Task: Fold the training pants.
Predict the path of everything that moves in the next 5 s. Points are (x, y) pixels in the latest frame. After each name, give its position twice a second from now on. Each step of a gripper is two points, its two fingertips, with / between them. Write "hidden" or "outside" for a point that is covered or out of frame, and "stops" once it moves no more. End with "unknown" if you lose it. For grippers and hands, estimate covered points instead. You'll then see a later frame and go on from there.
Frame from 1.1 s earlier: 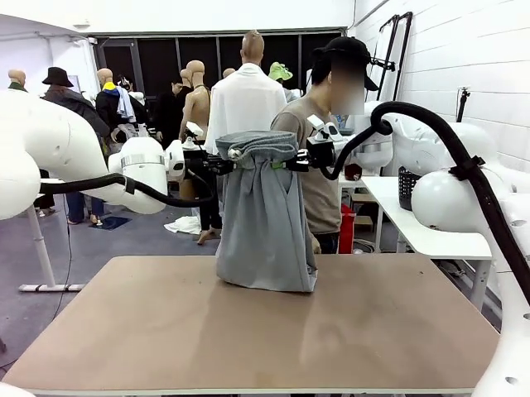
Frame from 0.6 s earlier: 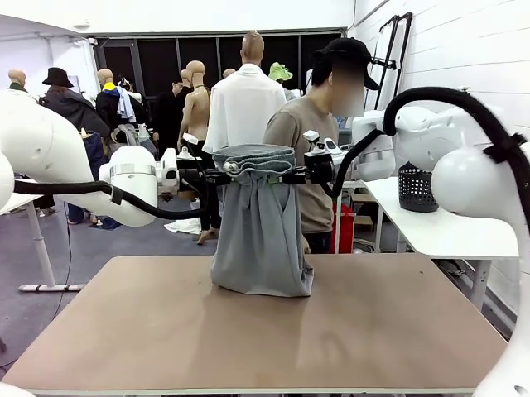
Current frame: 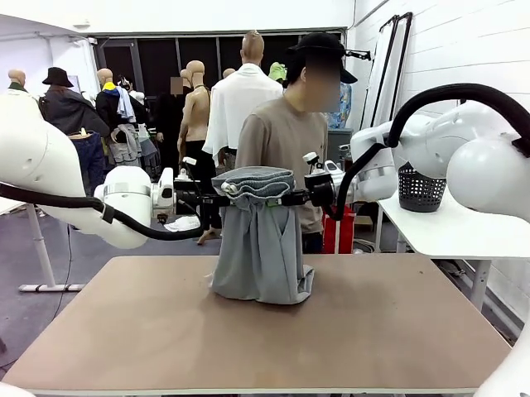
gray training pants: (260, 239) (259, 242) (260, 251) (260, 262) (259, 273) (259, 277) (260, 278) (260, 283) stops
robot's left gripper: (244, 200)/(243, 200) (242, 203)/(242, 203) (240, 216)/(239, 216) (238, 240)/(238, 240) (236, 255)/(235, 256) (235, 256)/(235, 257) (237, 255)/(237, 256) (237, 258)/(237, 260) (239, 265)/(238, 267) stops
robot's right gripper: (267, 202)/(267, 202) (267, 202)/(267, 203) (269, 212)/(270, 212) (265, 232)/(265, 232) (267, 247)/(267, 247) (272, 249)/(272, 248) (271, 250)/(271, 249) (272, 258)/(272, 257) (273, 266)/(272, 265) stops

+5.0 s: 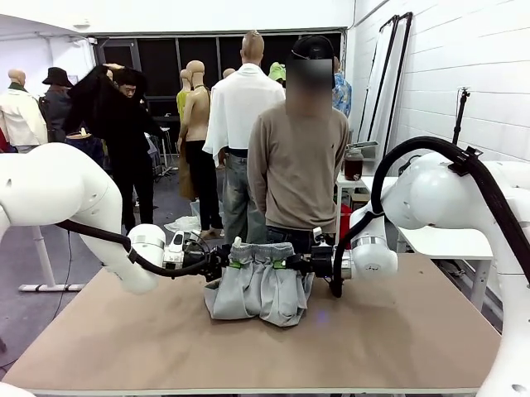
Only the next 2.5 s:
robot's left gripper: (241, 267)/(240, 268) (233, 261)/(229, 271) (231, 253)/(224, 272) (228, 248)/(220, 266) stops
robot's right gripper: (274, 267)/(274, 266) (285, 268)/(282, 261) (293, 268)/(286, 257) (301, 268)/(290, 258) (316, 260)/(301, 251) (317, 258)/(302, 249)

